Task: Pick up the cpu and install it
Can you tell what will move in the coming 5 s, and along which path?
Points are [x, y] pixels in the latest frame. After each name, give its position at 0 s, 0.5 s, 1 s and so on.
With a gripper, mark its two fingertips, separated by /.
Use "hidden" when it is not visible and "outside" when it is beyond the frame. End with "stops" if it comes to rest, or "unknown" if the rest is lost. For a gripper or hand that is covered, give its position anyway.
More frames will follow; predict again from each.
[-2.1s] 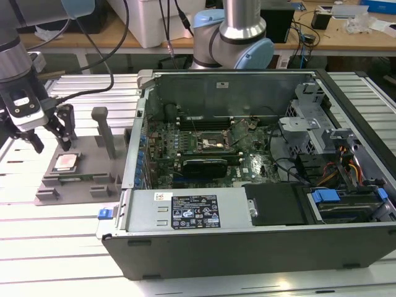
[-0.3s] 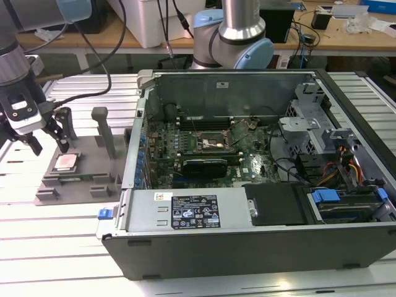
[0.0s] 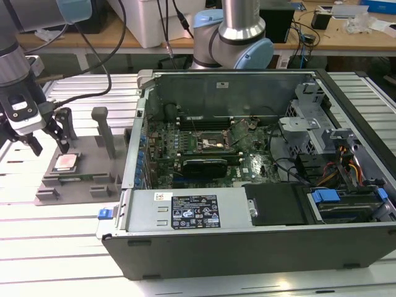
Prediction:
gripper: [64, 150]/[39, 152] [64, 151]/[40, 152] [67, 155]/[42, 157] [72, 158]/[49, 159] [74, 159]/[51, 160] [75, 161]/[53, 163] stops

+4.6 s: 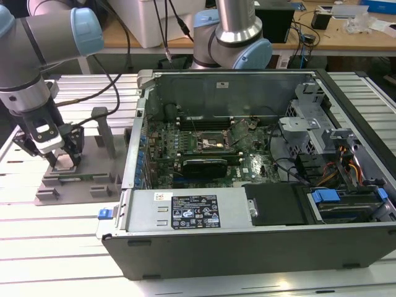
silver square CPU chip: [65, 161] [63, 158] [62, 155] [60, 152] [59, 151] [57, 148] [55, 145] [53, 142] [52, 139] [50, 136] [48, 132]
gripper: [75, 163]/[55, 165] [74, 161]/[54, 163] [72, 158]/[52, 159] [70, 153]/[50, 155] [69, 151]/[48, 153] [68, 149]/[47, 150] [66, 145]/[45, 147] [64, 142]/[43, 143] [63, 139]/[41, 140] [61, 136]/[39, 137] [59, 132]/[37, 134]

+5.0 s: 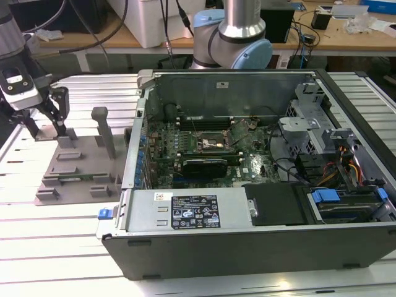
silver square CPU chip: [48, 132] [46, 130] [44, 127] [42, 124] [40, 121] [38, 117] [36, 114] [34, 110] [32, 107] [29, 103] [27, 99]
gripper: [59, 132]/[37, 134] [58, 130]/[36, 131] [57, 127]/[34, 129] [55, 124]/[32, 125] [54, 121]/[30, 122] [52, 118]/[28, 119] [50, 114]/[26, 115] [49, 110]/[24, 112] [47, 107]/[22, 108] [45, 102]/[19, 104] [42, 98]/[17, 99]

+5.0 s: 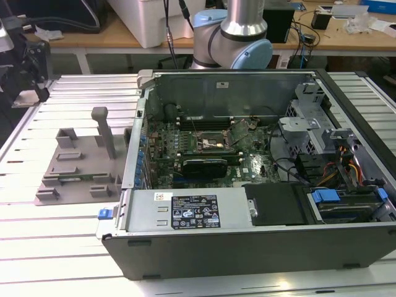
silver square CPU chip: [27, 99] [24, 95] [22, 91] [20, 87] [18, 84] [16, 81] [14, 77] [12, 74] [10, 71] [9, 68] [11, 66]
gripper: [42, 98]/[17, 99] [41, 95]/[15, 97] [39, 90]/[12, 92] [37, 87]/[10, 88] [35, 84]/[8, 85] [33, 80]/[6, 81] [32, 77]/[4, 78] [30, 74]/[2, 75] [29, 71]/[0, 72] [27, 68]/outside [25, 64]/outside

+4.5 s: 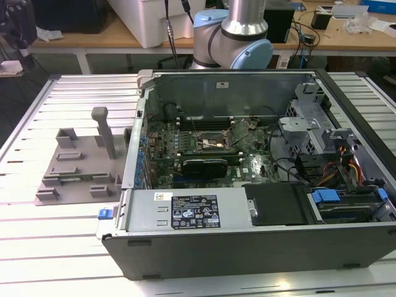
silver square CPU chip: [9, 68] [11, 66] [13, 64] [15, 62] [17, 59] [28, 59] [39, 59] [49, 59] [58, 59] [63, 59] [78, 59]
gripper: [27, 68]/outside [25, 64]/outside [24, 60]/outside [26, 60]/outside [39, 59]/[10, 61] [48, 59]/[19, 60] [58, 59]/[29, 60] [67, 59]/[39, 60] [76, 59]/[47, 60] [83, 59]/[55, 60] [94, 59]/[66, 60]

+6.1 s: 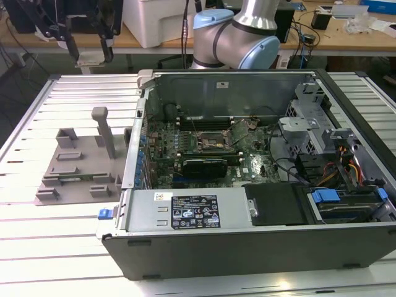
silver square CPU chip: [91, 59] [97, 59] [103, 59] [110, 58] [116, 58] [121, 58] [127, 58] [132, 58] [138, 58] [142, 58] [147, 58]
gripper: [109, 59]/[81, 60] [115, 59]/[87, 60] [120, 59]/[93, 60] [127, 59]/[99, 60] [132, 59]/[104, 60] [138, 59]/[110, 60] [143, 59]/[116, 60] [148, 59]/[120, 60] [153, 59]/[126, 60] [157, 59]/[130, 60] [163, 59]/[136, 60]

